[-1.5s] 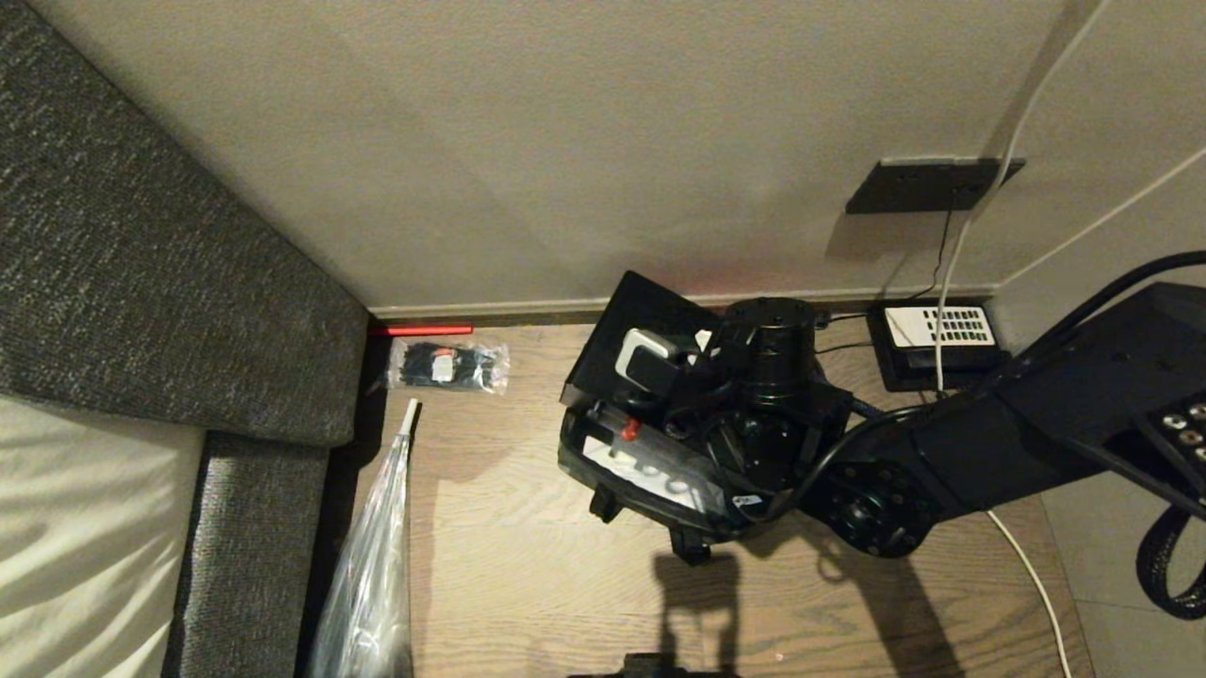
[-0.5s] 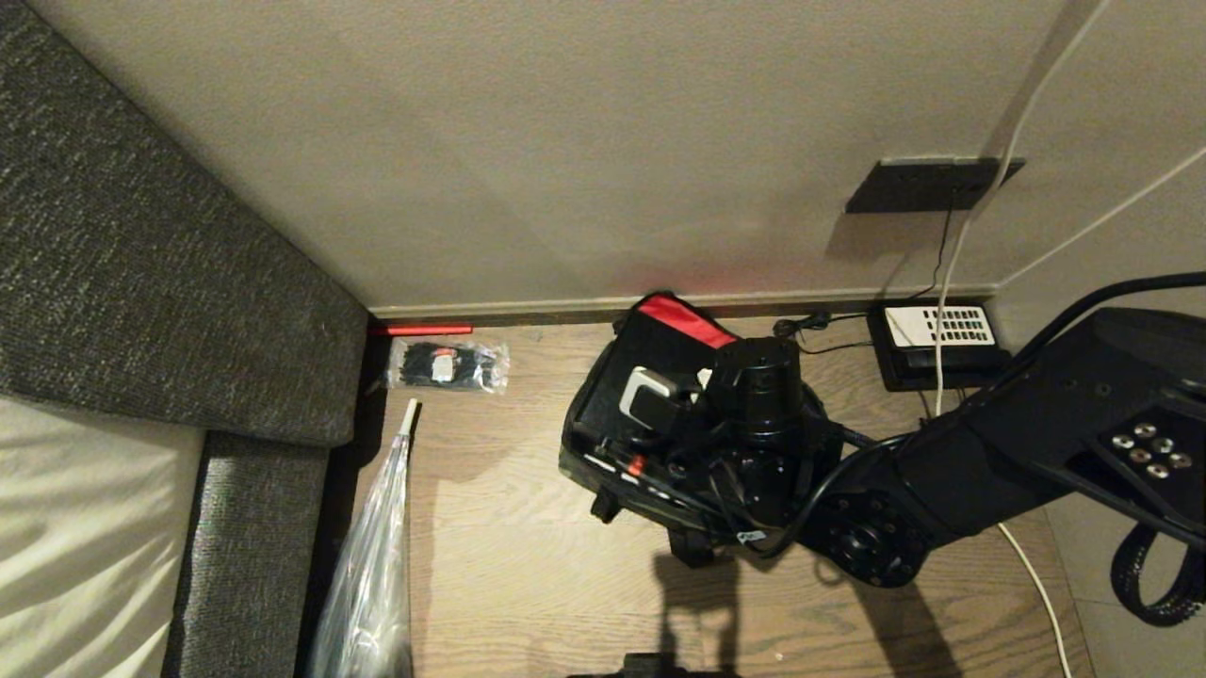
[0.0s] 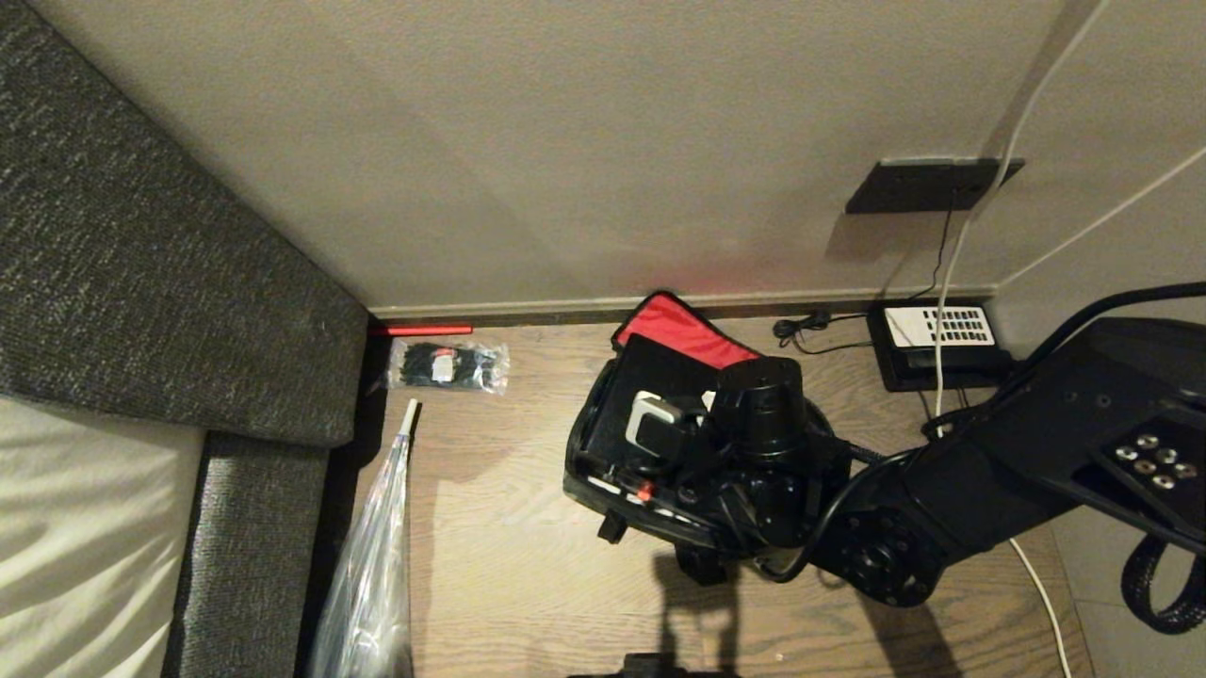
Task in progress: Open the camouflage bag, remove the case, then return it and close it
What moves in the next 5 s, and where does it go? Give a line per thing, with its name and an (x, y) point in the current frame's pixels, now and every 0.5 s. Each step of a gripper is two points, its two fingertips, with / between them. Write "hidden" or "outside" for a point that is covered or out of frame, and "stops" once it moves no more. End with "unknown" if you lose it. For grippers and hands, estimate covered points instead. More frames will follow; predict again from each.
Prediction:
black case with handle: (680, 433) (682, 447) (684, 460) (683, 467) (676, 471) stops
robot's right gripper: (694, 404)/(696, 396) (687, 418)/(689, 411) (678, 439)/(679, 432) (672, 448)/(674, 442) (668, 454)/(671, 442) (668, 475)/(683, 426) (717, 442)/(744, 377) (896, 433)/(897, 431) (1037, 552)/(1040, 551) outside outside

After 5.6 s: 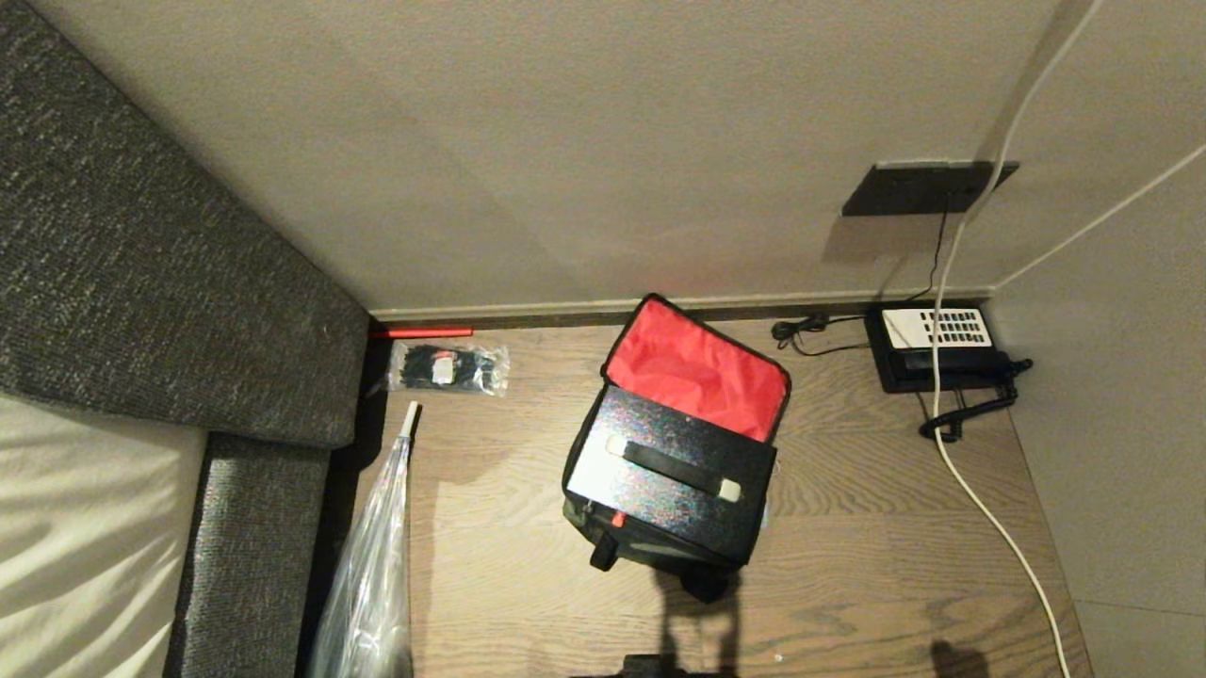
black case with handle: (671, 475) (671, 475) (671, 474) (673, 475) (676, 496) (678, 515) (680, 513) (684, 501) (690, 491) stops
camouflage bag with red lining: (673, 450) (673, 450) (673, 449) (675, 448) (678, 464) (681, 479) (683, 469) (688, 446) (695, 426) (699, 416) (699, 416)

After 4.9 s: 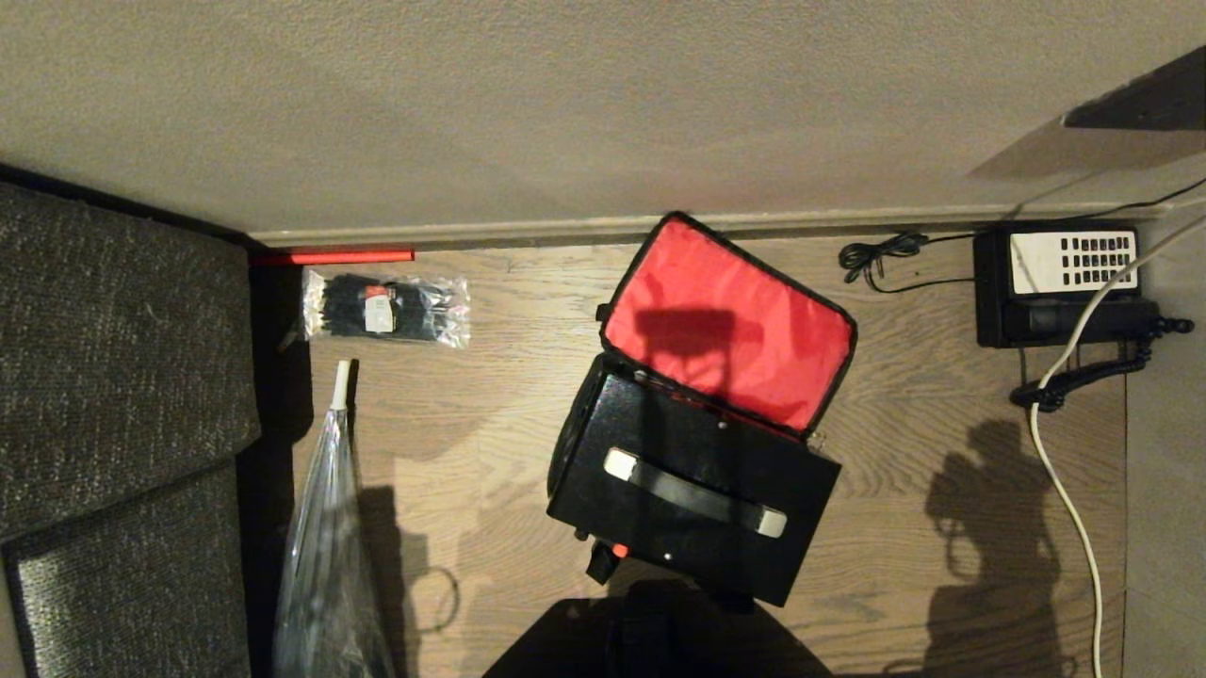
robot's right gripper: outside (1077, 434)/(1079, 434) (865, 394)/(884, 409) (845, 378)/(860, 429) (839, 329)/(848, 384) (820, 313)/(824, 371) (818, 298)/(816, 342) (829, 304)/(829, 306) (831, 329)/(831, 330) (816, 349)/(816, 350) (794, 379)/(802, 383)

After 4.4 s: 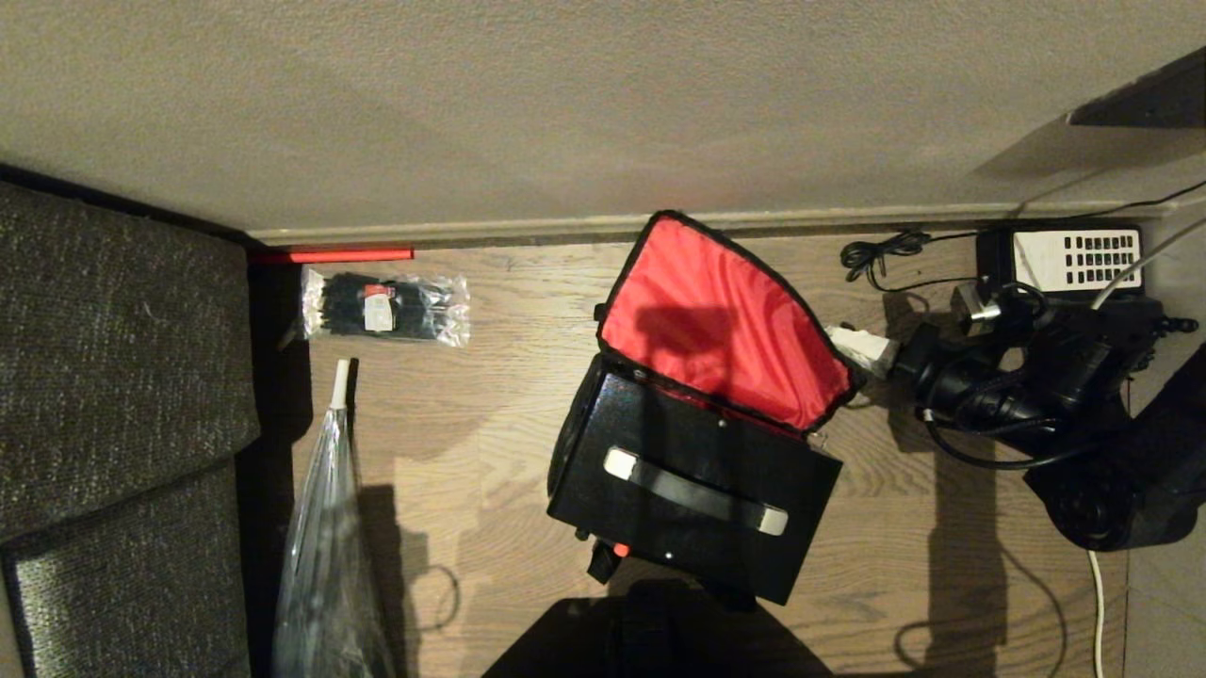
camouflage bag with red lining: (697, 418) (695, 418) (692, 418) (694, 418) (696, 418) (697, 418) (696, 436) (696, 458) (699, 453) (706, 442) (709, 463)
robot's right gripper: (821, 341)/(821, 342) (797, 381)/(802, 383) (787, 361)/(804, 364) (786, 331)/(806, 333) (784, 336)/(805, 336) (783, 353)/(795, 346) (807, 380)/(807, 379) (835, 463)/(834, 459) (840, 462)/(839, 459) (858, 427)/(857, 423) (865, 501)/(863, 497)

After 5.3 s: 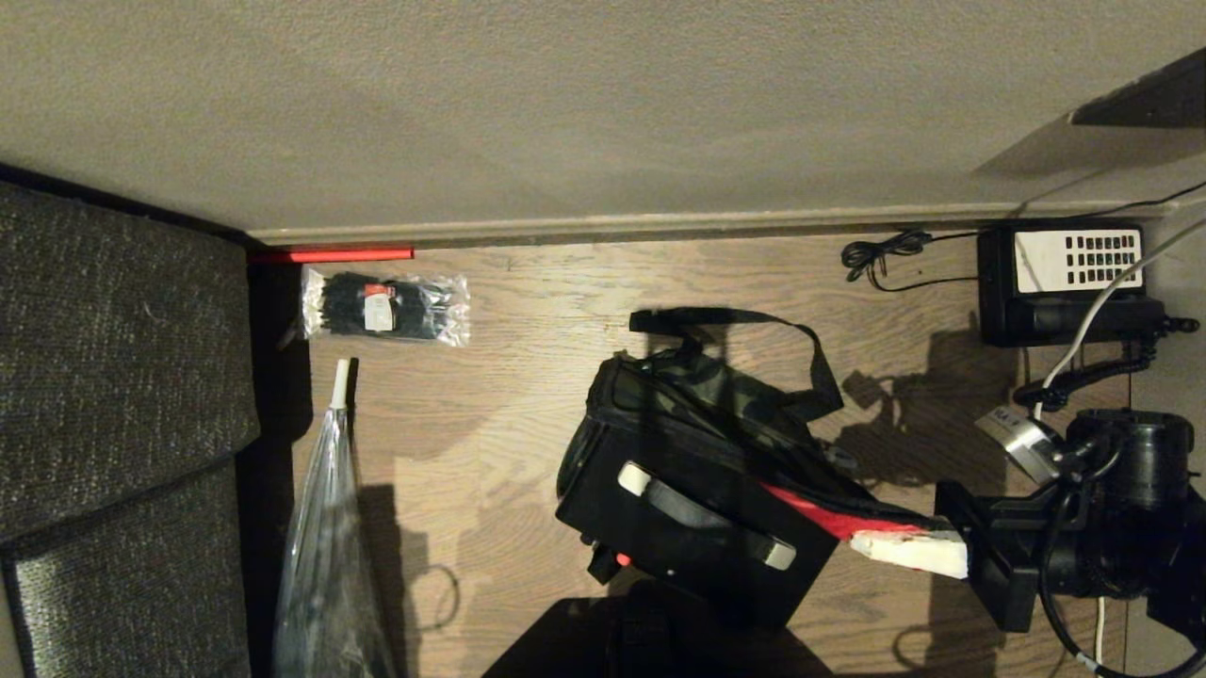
camouflage bag with red lining: (709, 480) (722, 498) stops
robot's right gripper: (854, 554)/(852, 550) (843, 624)/(842, 616) outside/(844, 620) outside/(834, 648) (810, 616)/(809, 559) (790, 533)/(800, 509) (734, 527)/(776, 526) (710, 569)/(768, 554) (698, 554)/(756, 527) (706, 533)/(763, 510) (752, 560)/(803, 527)

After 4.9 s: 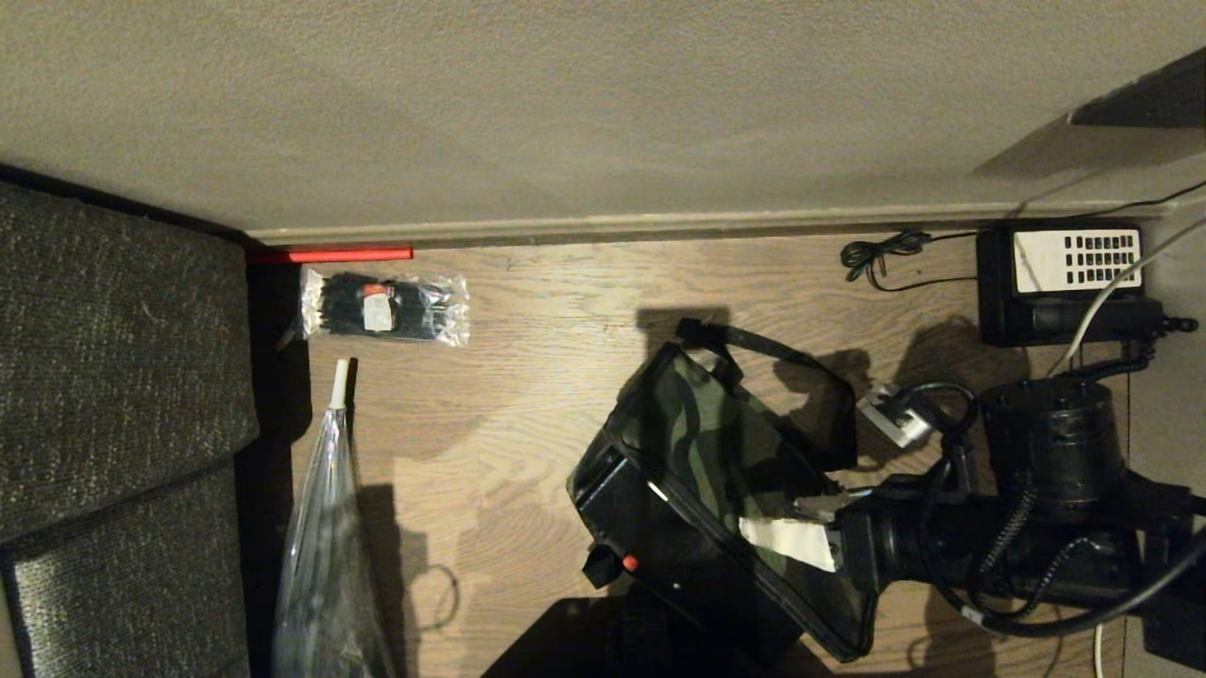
black case with handle: (705, 529) (705, 529) (705, 529) (705, 529) (705, 529) (705, 529) (705, 529) (705, 529) (702, 537) (697, 549) (696, 561)
camouflage bag with red lining: (726, 503) (726, 503) (726, 503) (726, 503) (726, 503) (726, 503) (726, 503) (726, 503) (719, 511) (711, 521) (707, 535)
robot's right gripper: (742, 544)/(795, 514) (775, 578)/(817, 549) (823, 554)/(826, 552) (990, 609)/(991, 607) outside outside outside stops

